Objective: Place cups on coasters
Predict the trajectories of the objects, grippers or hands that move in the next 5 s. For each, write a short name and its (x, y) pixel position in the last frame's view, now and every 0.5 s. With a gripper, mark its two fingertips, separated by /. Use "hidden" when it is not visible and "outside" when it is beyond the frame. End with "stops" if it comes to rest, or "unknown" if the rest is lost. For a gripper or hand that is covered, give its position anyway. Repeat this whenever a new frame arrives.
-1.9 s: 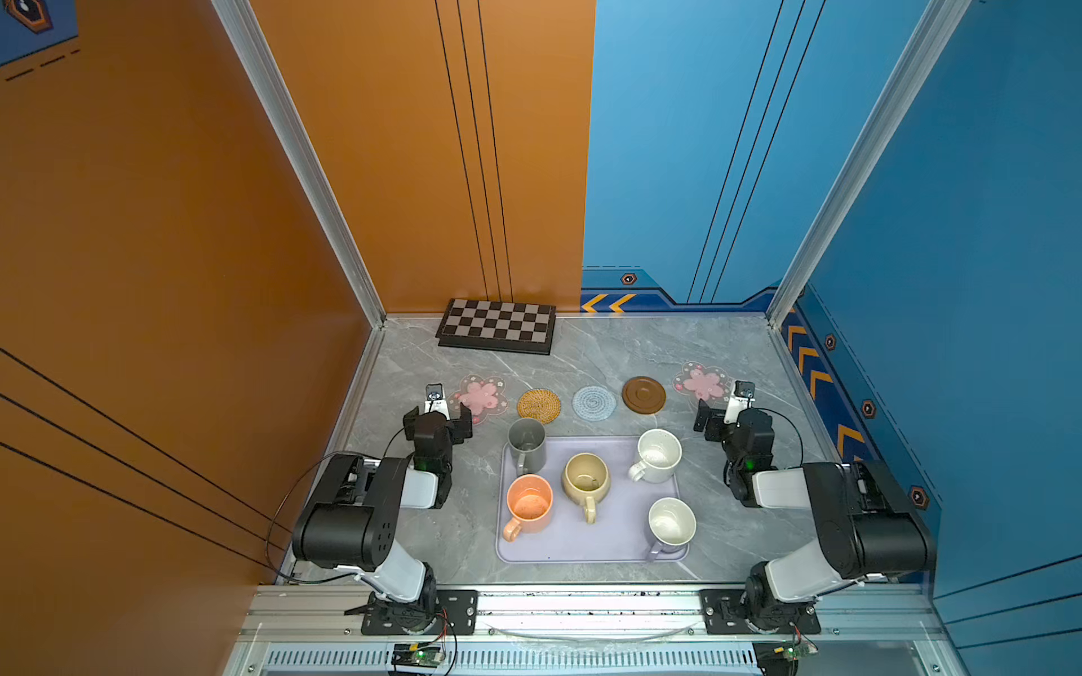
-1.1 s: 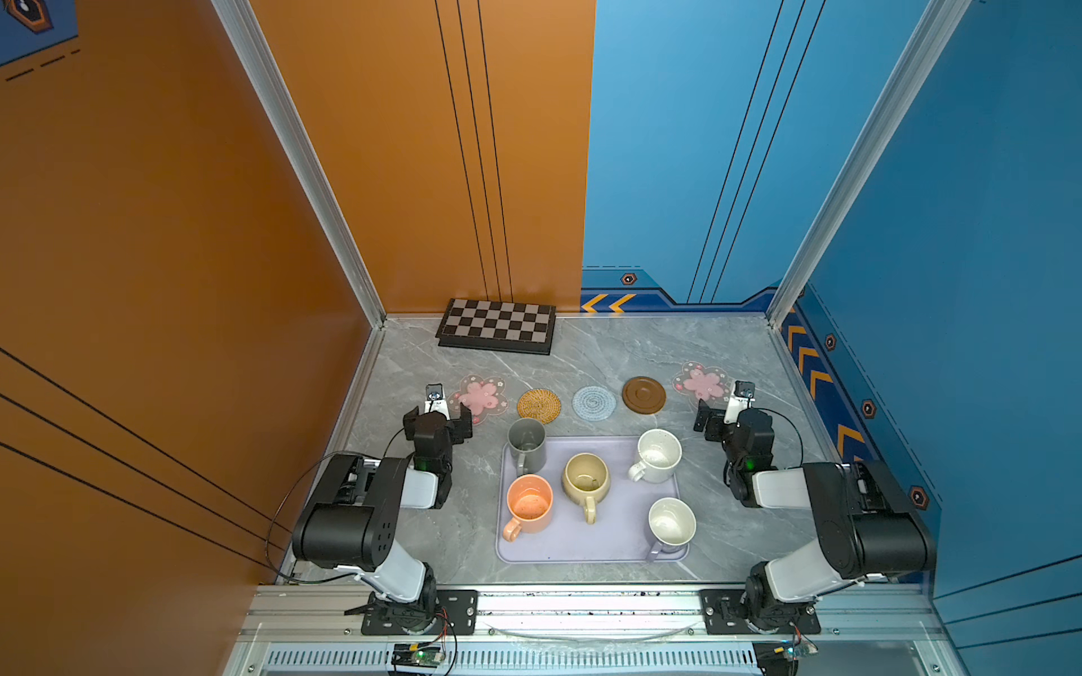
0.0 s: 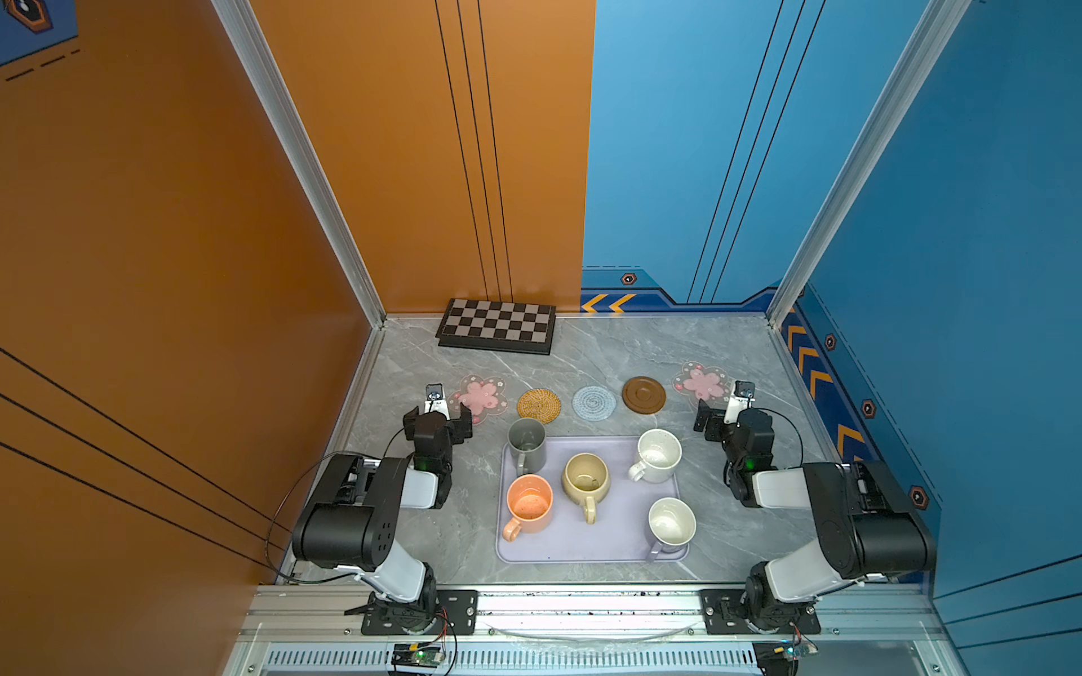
robot's left gripper: (421, 409)/(461, 406) (422, 409)/(462, 406) (420, 391)/(461, 389) (396, 371)/(443, 363) (409, 353)/(457, 345) (412, 352)/(460, 344) (412, 365)/(460, 357) (426, 367)/(472, 357) (464, 353)/(507, 343) (477, 358)/(518, 351) (477, 358)/(519, 350)
robot's right gripper: (701, 402)/(742, 406) (702, 402)/(743, 406) (708, 399)/(749, 406) (721, 359)/(767, 366) (706, 364)/(755, 368) (693, 374)/(743, 373) (685, 389)/(735, 386) (688, 384)/(731, 386) (701, 380)/(736, 389) (690, 404)/(720, 412) (688, 403)/(715, 411)

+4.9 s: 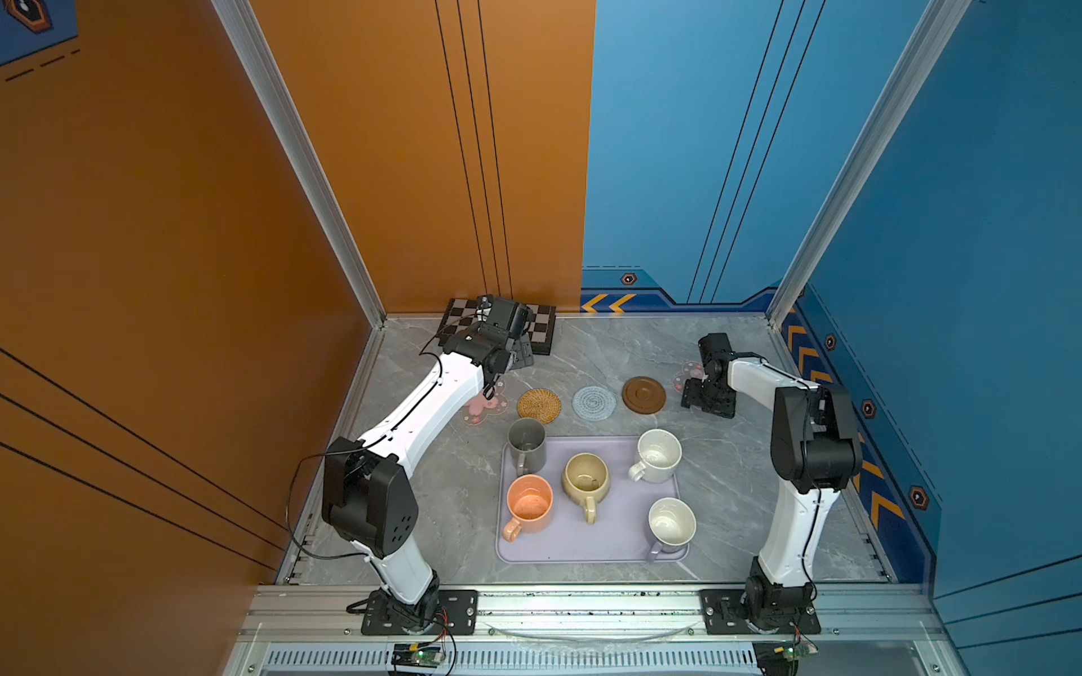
pink flower-shaped coaster: (700, 384) (699, 375) (693, 363) (689, 354) stops
robot's left gripper: (477, 358)/(518, 350) (479, 360)/(520, 352) (482, 364)/(522, 357) (484, 364)/(523, 356) (485, 364)/(524, 356) (485, 364)/(524, 356) (489, 369)/(527, 361) (494, 370)/(532, 362) (503, 370)/(540, 364) (490, 363)/(531, 358) (477, 370)/(521, 366)
robot's right gripper: (688, 405)/(716, 413) (687, 391)/(714, 399) (683, 371)/(707, 381) (680, 359)/(701, 370) (672, 365)/(694, 375) (658, 366)/(676, 372) (656, 356)/(674, 363) (657, 349)/(675, 356) (650, 351)/(669, 359) (650, 345)/(669, 351) (629, 378)/(646, 379)

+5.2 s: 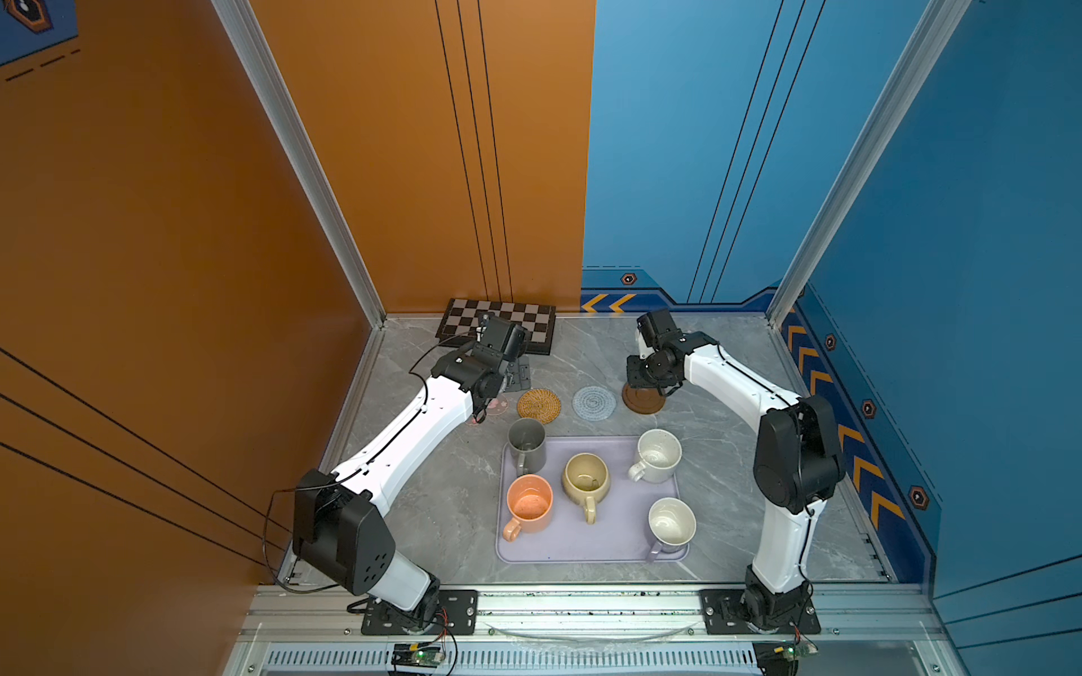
round brown wooden coaster: (644, 395) (644, 395) (644, 395) (644, 394) (641, 385) (642, 371) (644, 361) stops
robot's right gripper: (629, 379)/(643, 379) (627, 389)/(641, 389) (631, 396)/(644, 396) (634, 386)/(645, 387) (635, 369)/(645, 370) (634, 352)/(644, 354) (635, 342)/(644, 345) (636, 340)/(649, 344) (640, 358)/(655, 360) (639, 373)/(652, 374) (643, 380)/(656, 381)

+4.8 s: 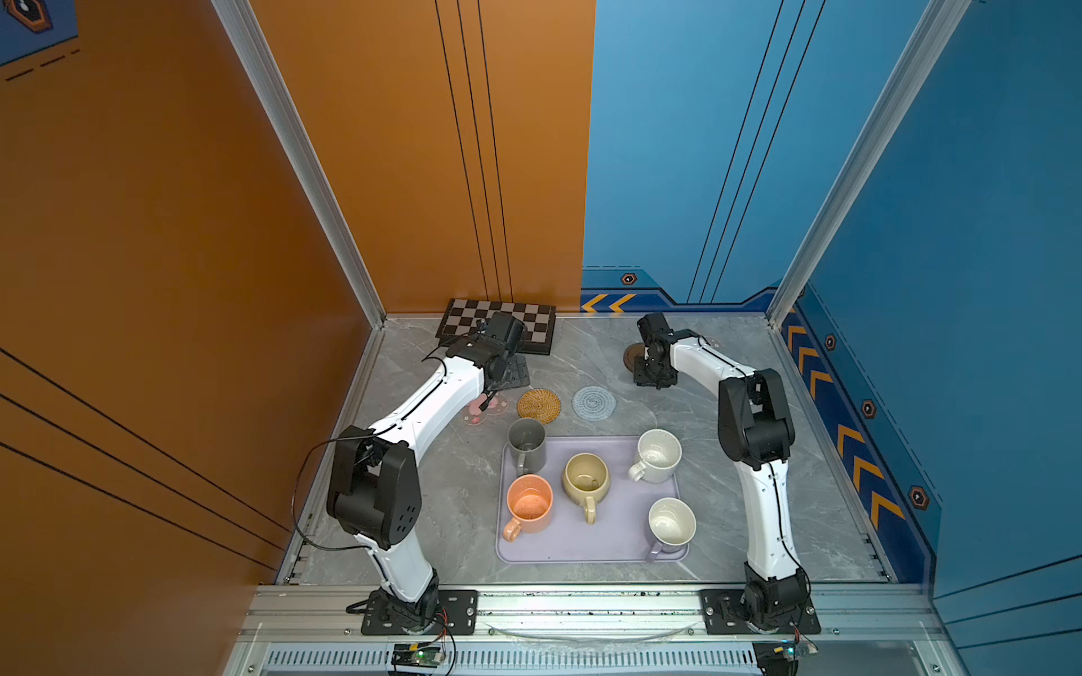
round pale blue coaster: (593, 402) (593, 402) (593, 402) (593, 402) (593, 402) (593, 402) (593, 402) (593, 402) (591, 399) (588, 394) (590, 374)
robot's left gripper: (476, 383)/(516, 375) (476, 383)/(516, 376) (478, 383)/(517, 376) (479, 383)/(519, 376) (477, 381)/(517, 373) (487, 389)/(522, 381) (517, 398)/(537, 395) (524, 400)/(544, 397) (523, 398)/(541, 395) (503, 392)/(521, 388) (491, 390)/(509, 385)
robot's right gripper: (641, 381)/(655, 382) (642, 372)/(655, 374) (641, 367)/(654, 369) (624, 380)/(639, 381) (594, 382)/(611, 381) (590, 391)/(606, 389) (597, 388)/(614, 386) (593, 394)/(609, 393) (587, 407)/(601, 407) (581, 396)/(595, 396) (585, 372)/(599, 373)

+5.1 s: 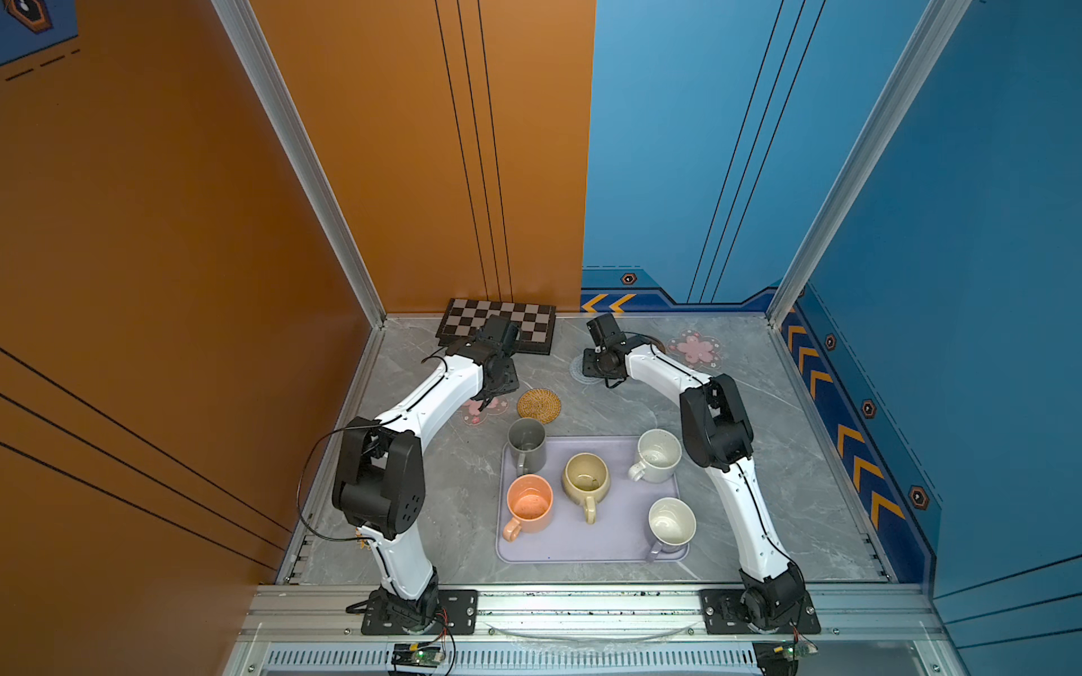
robot's left gripper: (487, 388)/(505, 384) (488, 386)/(505, 381) (488, 385)/(504, 381) (488, 385)/(505, 380) (489, 385)/(505, 379) (491, 377)/(508, 371) (488, 381)/(506, 375) (483, 385)/(504, 378) (462, 395)/(482, 386) stops
robot's right gripper: (587, 367)/(600, 369) (589, 359)/(602, 361) (591, 349)/(604, 352) (593, 346)/(606, 350) (590, 343)/(605, 348) (589, 340)/(605, 346) (597, 344)/(615, 349) (577, 367)/(595, 368) (545, 386)/(563, 386) (529, 401)/(544, 402) (530, 405)/(545, 406)

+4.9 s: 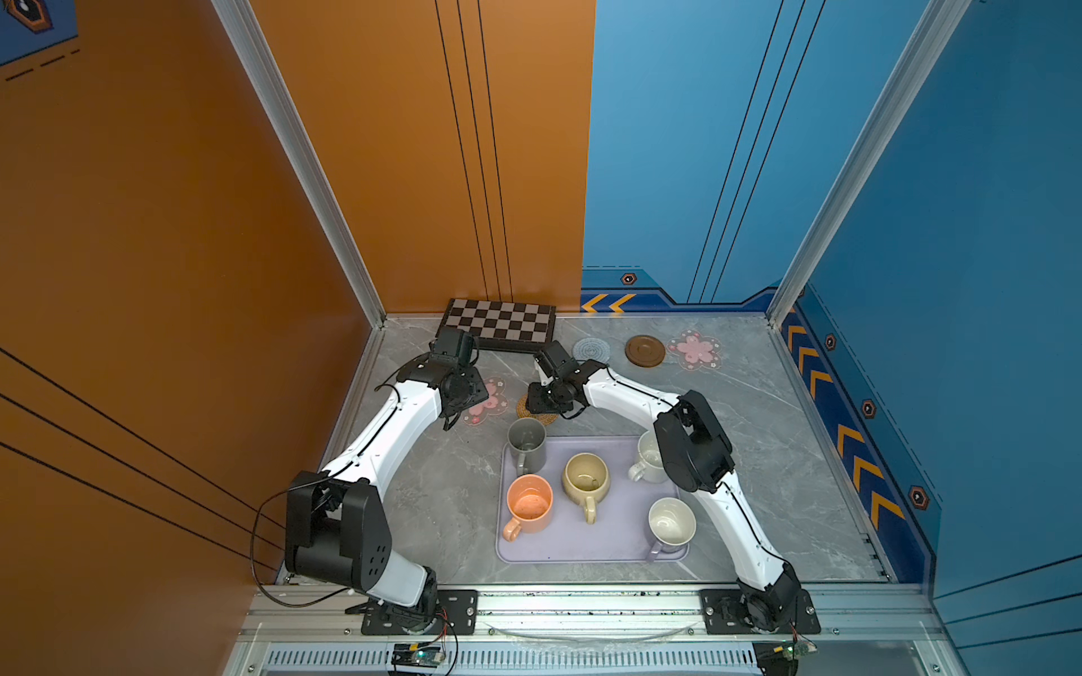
round tan woven coaster: (539, 406) (567, 403) (587, 407) (622, 410) (651, 416) (672, 428) (694, 439) (704, 444) stops
robot's left gripper: (459, 401)/(479, 392) (460, 403)/(479, 394) (454, 409)/(472, 399) (454, 409)/(472, 399) (457, 408)/(475, 398) (461, 408)/(479, 398) (455, 397)/(473, 387) (443, 401)/(460, 390) (432, 405)/(447, 393) (437, 405)/(451, 393) (447, 406)/(463, 391)
robot's right gripper: (527, 406)/(542, 406) (561, 399)/(576, 400) (574, 404)/(589, 406) (609, 407)/(623, 409) (633, 412)/(648, 415) (661, 419)/(677, 423) (678, 431)/(694, 436) (686, 429)/(704, 435) (685, 395)/(704, 401) stops

